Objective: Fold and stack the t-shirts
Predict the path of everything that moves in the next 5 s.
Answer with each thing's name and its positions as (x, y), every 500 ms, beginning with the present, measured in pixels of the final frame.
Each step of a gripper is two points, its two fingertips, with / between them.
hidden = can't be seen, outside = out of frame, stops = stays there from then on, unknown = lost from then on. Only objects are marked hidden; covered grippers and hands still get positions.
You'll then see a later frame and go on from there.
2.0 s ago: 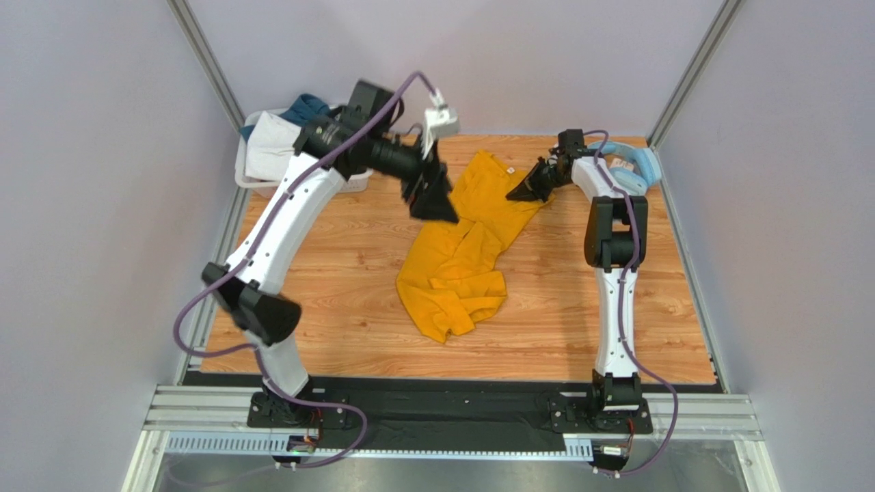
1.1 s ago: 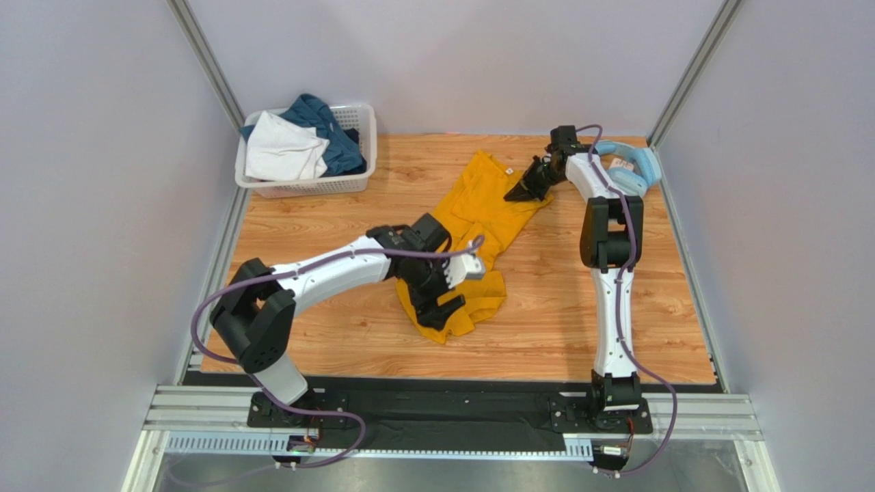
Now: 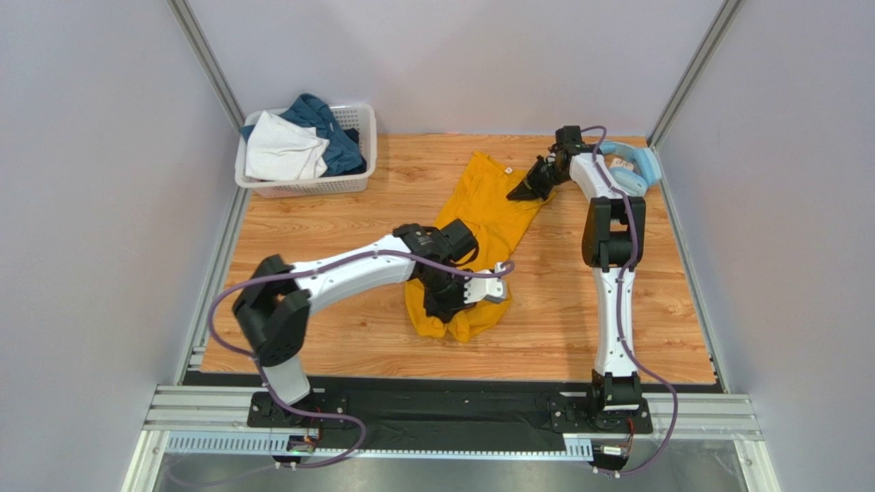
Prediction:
orange t-shirt: (474, 250) (472, 258) (465, 264) (465, 264) (465, 264) (465, 264) (470, 258) (483, 243) (489, 234) stops
robot's left gripper: (449, 321)/(449, 321) (404, 348)/(403, 350) (415, 329)/(401, 353) (451, 304)/(451, 324) (457, 269)/(462, 288) (459, 292)/(459, 292) (452, 303)/(452, 303) (448, 343)/(448, 343) (433, 359)/(433, 359) (427, 267)/(427, 267) (410, 269)/(410, 269)
robot's right gripper: (512, 198)/(512, 198) (512, 198)/(512, 198) (514, 198)/(514, 198) (514, 198)/(514, 198) (513, 198)/(513, 198) (513, 198)/(513, 198) (514, 198)/(514, 198) (527, 187)/(527, 187) (535, 167)/(535, 167) (502, 156)/(515, 168) (459, 289)/(477, 290)

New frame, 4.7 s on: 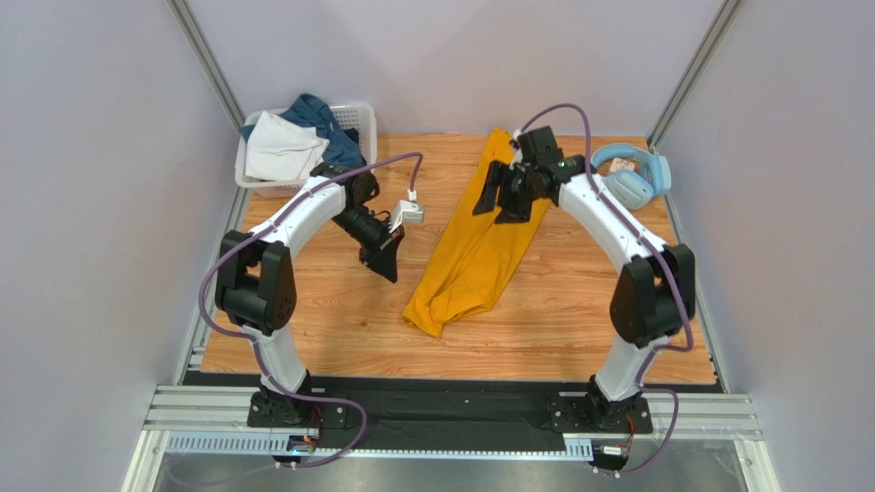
robot's left gripper: (397, 281)/(397, 281) (434, 234)/(434, 234) (422, 286)/(422, 286) (424, 338)/(424, 338) (427, 331)/(427, 331) (433, 323)/(432, 331) (426, 333)/(423, 349) (430, 312)/(429, 328) (430, 313)/(430, 313) (408, 270)/(408, 270) (400, 291)/(400, 291)
robot's right gripper: (476, 213)/(497, 221) (453, 329)/(470, 325) (459, 303)/(473, 301) (471, 281)/(484, 285) (461, 280)/(472, 284) (459, 284)/(470, 288) (460, 284)/(469, 287) (463, 292)/(471, 294) stops

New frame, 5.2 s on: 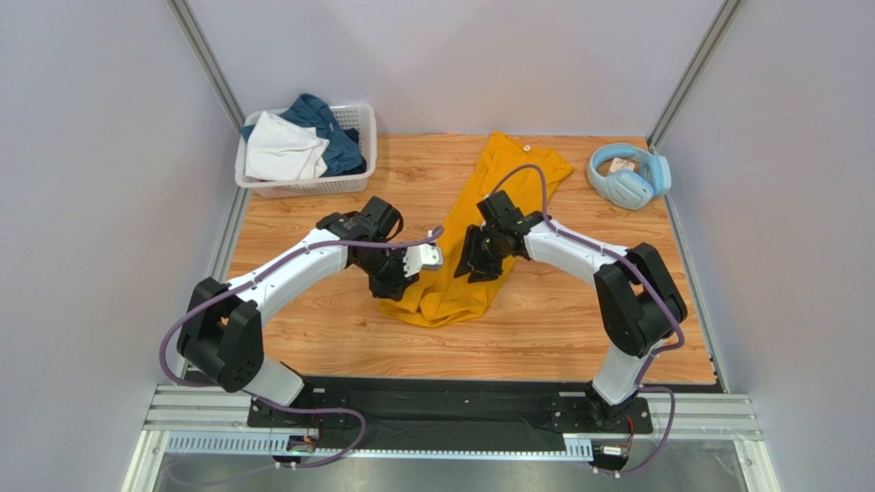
orange t-shirt: (484, 235) (484, 235) (484, 235) (484, 235) (484, 235) (484, 235) (484, 235) (484, 235) (469, 261) (464, 269) (463, 271)
robot's left gripper: (400, 294)/(400, 299) (395, 309)/(396, 318) (395, 272)/(397, 275) (356, 238)/(358, 240) (351, 242)/(354, 244) stops
robot's right gripper: (455, 276)/(467, 280) (433, 283)/(447, 284) (433, 321)/(446, 321) (427, 318)/(447, 310) (427, 321)/(445, 303) (424, 327)/(440, 309) (429, 323)/(437, 313) (434, 306)/(434, 306) (446, 359)/(448, 357) (437, 347)/(456, 330) (432, 341)/(447, 331)

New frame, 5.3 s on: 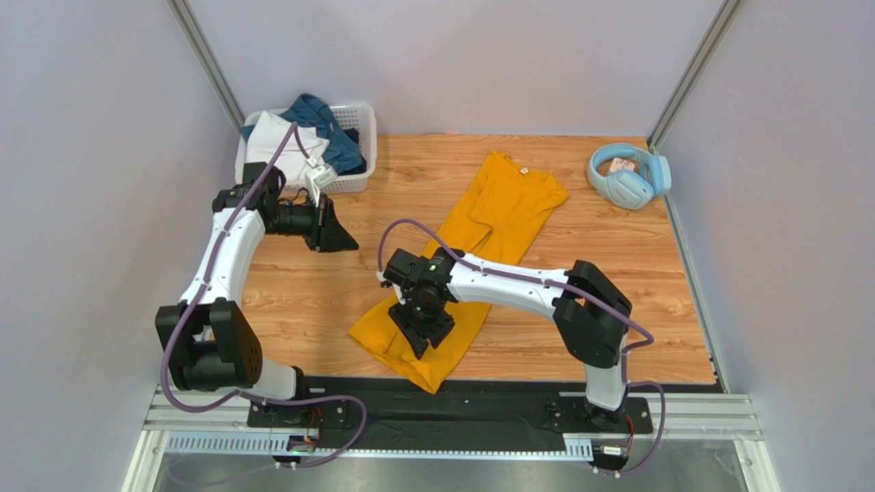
robot's left gripper: (356, 243)/(358, 246) (354, 233)/(357, 236) (363, 237)/(366, 240) (399, 281)/(400, 286) (386, 320)/(387, 324) (377, 351)/(378, 355) (380, 350)/(384, 368) (378, 352)/(378, 352) (379, 339)/(379, 339) (370, 325)/(374, 348) (368, 333)/(371, 348)
robot's right gripper: (419, 357)/(433, 347) (404, 376)/(416, 368) (411, 340)/(426, 333) (478, 200)/(491, 208) (488, 198)/(500, 207) stops

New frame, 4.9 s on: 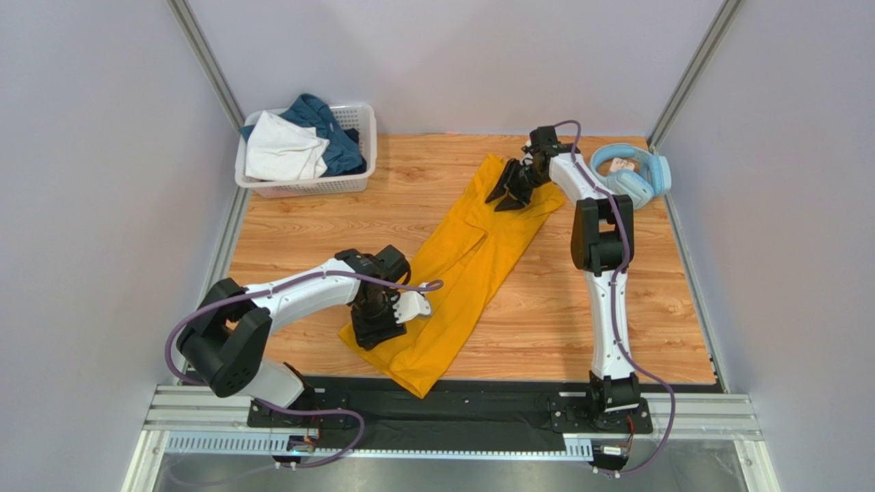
robot's left gripper: (367, 332)/(370, 349) (372, 341)/(373, 352) (365, 346)/(366, 357) (367, 349)/(367, 349) (366, 344)/(366, 344) (375, 333)/(375, 333) (377, 347)/(377, 347) (377, 360)/(377, 360) (403, 353)/(400, 367) (384, 256)/(391, 273) (400, 284)/(404, 296)
robot's right gripper: (488, 203)/(496, 210) (488, 203)/(496, 210) (487, 203)/(496, 210) (487, 204)/(495, 210) (487, 204)/(495, 211) (488, 205)/(495, 211) (489, 204)/(496, 210) (488, 201)/(495, 208) (486, 190)/(492, 197) (487, 163)/(493, 173) (522, 205)/(537, 211)

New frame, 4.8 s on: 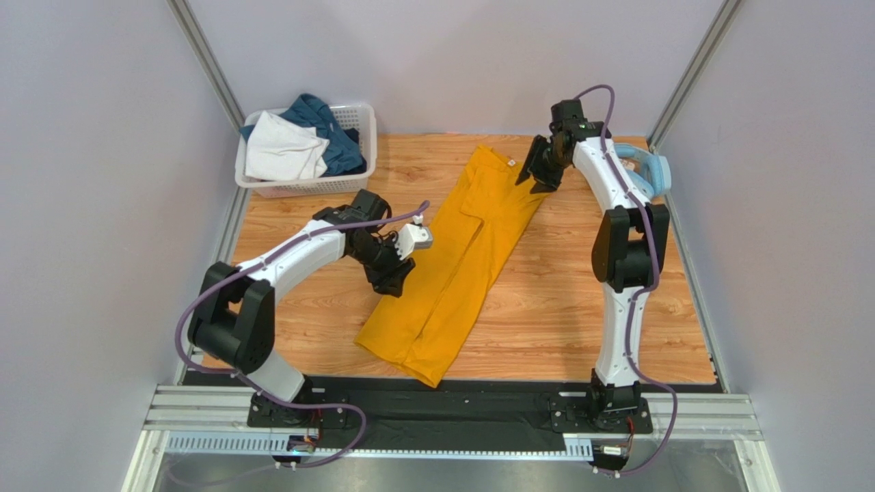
orange t-shirt: (455, 267) (454, 267) (473, 248) stops
robot's left gripper: (396, 282)/(401, 295) (407, 281)/(411, 293) (412, 288)/(414, 300) (415, 280)/(418, 291) (364, 250)/(378, 276) (375, 295)/(380, 305) (383, 318)/(388, 330) (367, 308)/(371, 327) (308, 246)/(322, 255) stops
robot's right gripper: (519, 185)/(532, 192) (503, 222)/(518, 224) (529, 200)/(544, 205) (512, 200)/(541, 209) (481, 323)/(520, 327) (437, 348)/(477, 340) (444, 358)/(480, 350) (446, 356)/(479, 332) (417, 356)/(437, 324) (413, 337)/(431, 307) (417, 332)/(438, 306)

